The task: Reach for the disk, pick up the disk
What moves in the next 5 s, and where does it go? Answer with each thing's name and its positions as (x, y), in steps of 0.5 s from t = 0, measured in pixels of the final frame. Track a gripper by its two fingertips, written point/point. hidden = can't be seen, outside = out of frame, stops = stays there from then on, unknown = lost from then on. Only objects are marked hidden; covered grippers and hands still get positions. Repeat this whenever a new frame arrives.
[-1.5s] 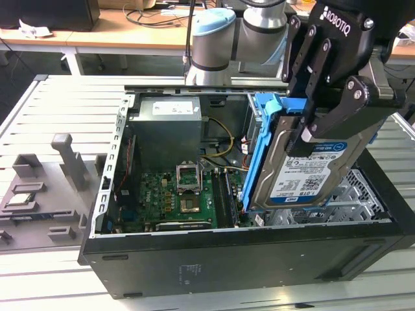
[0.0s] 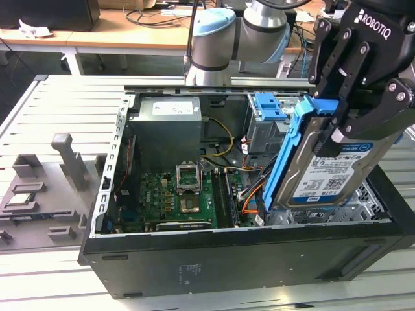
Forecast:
hard disk in blue caddy: (335, 156) (348, 156) (361, 155) (366, 155) (369, 155) (370, 154) (367, 151) (365, 147) (362, 144) (359, 142) (357, 142)
black Robotiq gripper: (326, 154)/(322, 143) (339, 154)/(335, 143) (353, 154)/(348, 143) (359, 154)/(353, 143) (362, 153)/(356, 143) (363, 153)/(358, 143) (361, 149)/(356, 139) (359, 146)/(353, 136) (356, 142)/(351, 132) (354, 140)/(349, 130) (353, 141)/(347, 131)

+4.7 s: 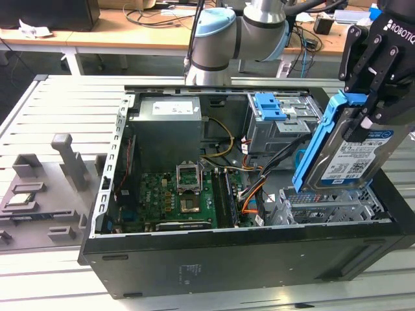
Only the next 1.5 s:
hard disk in blue caddy: (359, 142) (357, 143) (355, 147) (354, 154)
black Robotiq gripper: (353, 140)/(348, 130) (352, 141)/(347, 131) (351, 146)/(346, 136) (350, 153)/(345, 143)

